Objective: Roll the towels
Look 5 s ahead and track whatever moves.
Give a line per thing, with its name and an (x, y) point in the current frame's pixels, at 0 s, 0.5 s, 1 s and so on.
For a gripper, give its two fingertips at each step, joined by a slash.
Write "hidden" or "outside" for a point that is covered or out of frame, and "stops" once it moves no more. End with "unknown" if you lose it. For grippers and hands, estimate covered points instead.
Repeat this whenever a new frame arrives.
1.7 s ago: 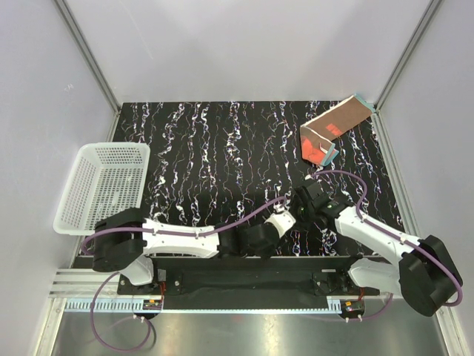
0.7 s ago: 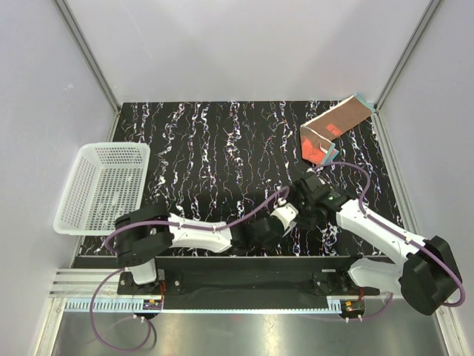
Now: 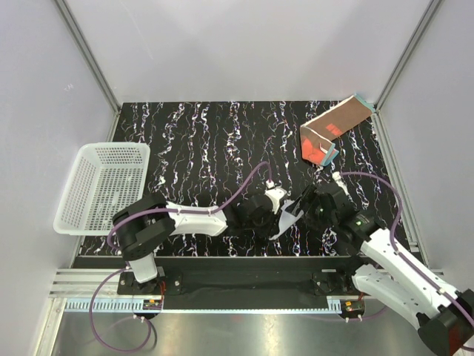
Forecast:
light blue rolled towel: (284, 220) (282, 223) (279, 226) (280, 223) (275, 194) (272, 188) (266, 186) (252, 181) (170, 154) (119, 159) (116, 170)
robot's left gripper: (274, 229)/(278, 232) (276, 230)/(280, 233) (275, 233)/(279, 235) (272, 235)/(279, 236) (266, 209)/(279, 214) (263, 201)/(273, 204) (269, 203)/(271, 205) (254, 197)/(259, 198) (173, 160)/(179, 156) (124, 173)/(128, 166) (121, 178)/(123, 170)
robot's right gripper: (287, 209)/(303, 220) (283, 214)/(299, 226) (279, 214)/(291, 224) (279, 214)/(284, 216) (273, 185)/(278, 186) (269, 179)/(273, 180) (262, 179)/(264, 180) (261, 179)/(274, 183) (269, 172)/(286, 176) (264, 182)/(281, 186) (258, 186)/(275, 191)

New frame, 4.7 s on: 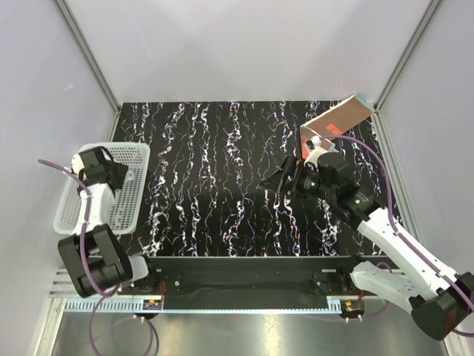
robot's left gripper: (123, 177)/(125, 169) (125, 177)/(126, 170) (129, 168)/(129, 156) (129, 169)/(129, 149) (130, 177)/(132, 155) (129, 174)/(132, 151) (108, 168)/(118, 144) (157, 162)/(179, 156) (195, 175)/(218, 181) (186, 175)/(210, 180) (186, 178)/(211, 183)
robot's right gripper: (261, 184)/(278, 189) (255, 188)/(272, 194) (251, 189)/(269, 194) (250, 188)/(267, 194) (252, 187)/(269, 193) (255, 188)/(271, 193) (257, 191)/(275, 194) (262, 171)/(281, 174) (292, 134)/(315, 143) (322, 144)/(340, 156) (326, 136)/(337, 144)

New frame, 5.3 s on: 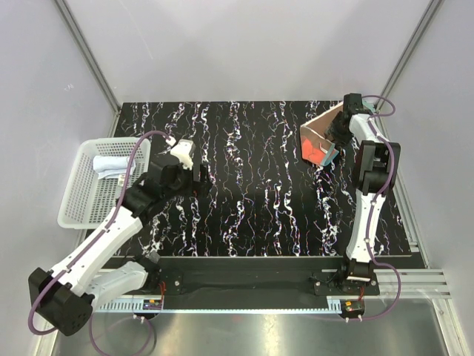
brown and orange bear towel: (333, 129) (333, 132) (327, 135) (274, 169) (262, 177) (263, 177) (263, 176) (262, 174) (262, 173) (258, 174) (256, 179)
robot's left gripper: (187, 179)/(211, 184) (187, 180)/(212, 185) (184, 179)/(209, 184) (175, 178)/(202, 181) (195, 189)/(218, 192) (242, 204)/(264, 211) (246, 205)/(264, 211) (249, 198)/(267, 208) (254, 198)/(268, 205) (258, 201)/(258, 201) (221, 174)/(221, 174)
robot's right gripper: (327, 139)/(336, 145) (332, 144)/(332, 144) (314, 129)/(314, 129) (218, 169)/(237, 170) (277, 140)/(295, 147) (288, 162)/(306, 170) (295, 163)/(313, 170) (295, 166)/(312, 173) (294, 168)/(312, 175) (295, 168)/(313, 175) (298, 162)/(314, 169)

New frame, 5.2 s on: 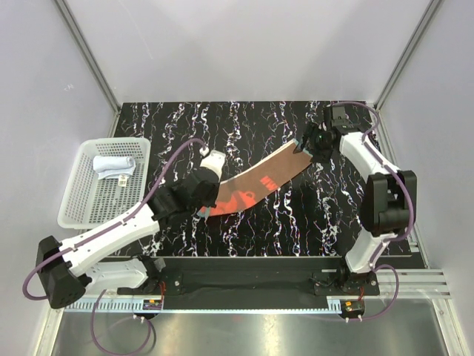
brown and orange bear towel: (256, 182) (255, 183) (254, 183) (254, 184) (255, 185) (256, 186) (256, 186) (257, 186) (252, 182) (264, 207) (257, 198)
robot's left gripper: (213, 189)/(213, 189) (207, 191)/(207, 191) (207, 193)/(207, 193) (206, 192)/(206, 192) (205, 192)/(205, 192) (206, 192)/(206, 192) (205, 193)/(205, 193) (205, 192)/(205, 192) (193, 182)/(193, 182) (190, 176)/(190, 176) (194, 168)/(194, 168)
robot's right gripper: (295, 152)/(310, 160) (292, 136)/(302, 141) (288, 143)/(295, 145) (292, 146)/(295, 146) (293, 149)/(300, 151) (294, 151)/(304, 153) (298, 155)/(298, 155) (304, 151)/(304, 151) (325, 155)/(325, 155) (346, 164)/(346, 164) (321, 165)/(321, 165)

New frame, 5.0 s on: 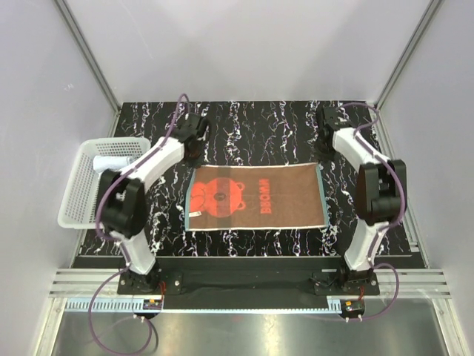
brown and orange bear towel: (256, 197) (260, 182) (260, 182) (260, 182) (260, 182) (255, 183) (250, 184) (250, 184) (250, 184) (250, 190) (249, 190)
robot's left gripper: (196, 167)/(196, 167) (182, 150)/(202, 150) (178, 186)/(197, 181) (191, 215)/(200, 211) (194, 215)/(198, 213) (190, 212)/(190, 212) (181, 209)/(181, 209) (182, 208)/(182, 208) (182, 208)/(182, 208) (179, 206)/(179, 206) (178, 195)/(178, 195)
robot's right gripper: (319, 162)/(319, 162) (312, 139)/(333, 147) (332, 163)/(354, 175) (326, 169)/(346, 183) (325, 172)/(345, 185) (321, 181)/(340, 193) (317, 205)/(327, 212) (316, 209)/(321, 213) (317, 210)/(317, 210) (322, 205)/(322, 205) (320, 192)/(320, 192)

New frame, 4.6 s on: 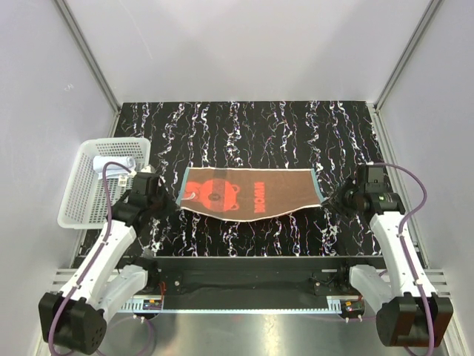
brown and orange bear towel: (250, 193) (249, 189) (249, 186) (248, 183) (247, 181) (247, 181) (247, 181) (247, 181) (251, 182) (250, 180) (244, 179)
robot's left gripper: (178, 207)/(178, 207) (179, 190)/(179, 190) (183, 175)/(183, 175) (183, 172)/(183, 172) (176, 172)/(185, 168) (159, 165)/(181, 155) (156, 179)/(179, 171) (157, 177)/(179, 169) (158, 177)/(180, 169) (160, 178)/(182, 171) (162, 178)/(183, 170)
robot's right gripper: (323, 204)/(323, 204) (319, 187)/(319, 187) (316, 174)/(316, 174) (314, 173)/(314, 173) (307, 162)/(318, 172) (319, 162)/(332, 174) (311, 181)/(321, 192) (310, 187)/(314, 192) (317, 190)/(318, 190) (327, 171)/(327, 171) (261, 145)/(261, 145)

